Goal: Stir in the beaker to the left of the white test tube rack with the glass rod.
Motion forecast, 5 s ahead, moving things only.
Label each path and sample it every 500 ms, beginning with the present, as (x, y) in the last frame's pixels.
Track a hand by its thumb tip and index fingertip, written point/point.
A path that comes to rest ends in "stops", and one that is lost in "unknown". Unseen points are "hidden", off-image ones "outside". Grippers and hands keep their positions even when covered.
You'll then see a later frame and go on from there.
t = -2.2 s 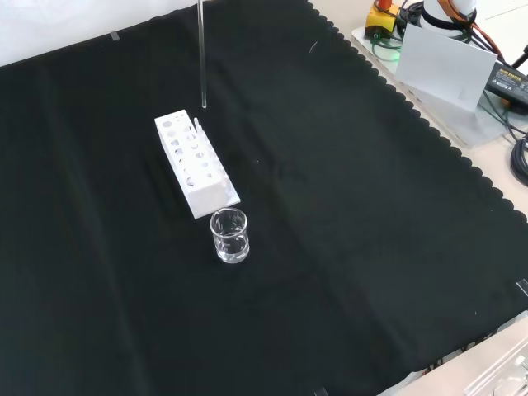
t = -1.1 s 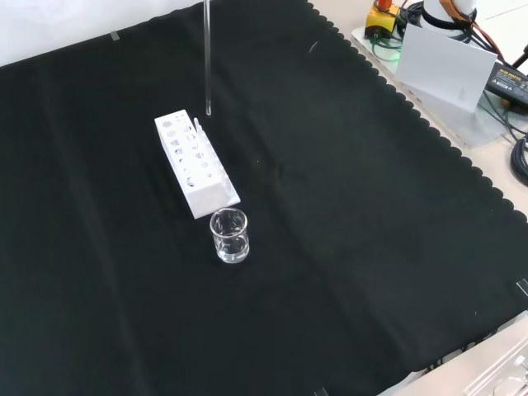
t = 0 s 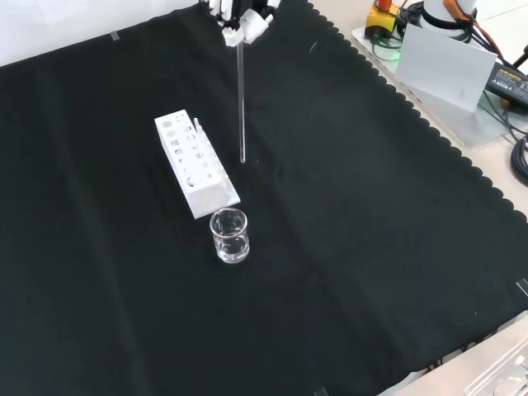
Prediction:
glass rod: (241, 91) (240, 103) (234, 112) (227, 131) (224, 152) (218, 161) (217, 164) (221, 173) (226, 181) (226, 187) (221, 189)
five-fingered robot hand: (246, 39)/(235, 41) (245, 50)/(234, 53) (240, 61)/(229, 65) (231, 82)/(219, 87) (226, 106)/(214, 113) (220, 117)/(210, 124) (219, 121)/(209, 128) (224, 130)/(214, 138) (230, 141)/(220, 148) (229, 147)/(219, 155) (224, 148)/(215, 156)

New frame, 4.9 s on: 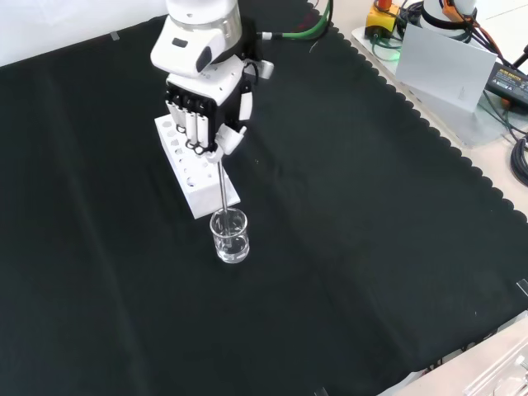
glass rod: (223, 191) (215, 184) (232, 185) (237, 191) (223, 191) (222, 186) (228, 183) (239, 188) (237, 196) (220, 196) (213, 189)
five-fingered robot hand: (225, 150)/(216, 158) (218, 141)/(209, 148) (235, 143)/(226, 151) (238, 152)/(229, 161) (224, 153)/(215, 161) (223, 148)/(214, 156) (231, 143)/(222, 151) (243, 148)/(234, 156) (239, 157)/(230, 165) (222, 157)/(213, 166) (214, 150)/(205, 157)

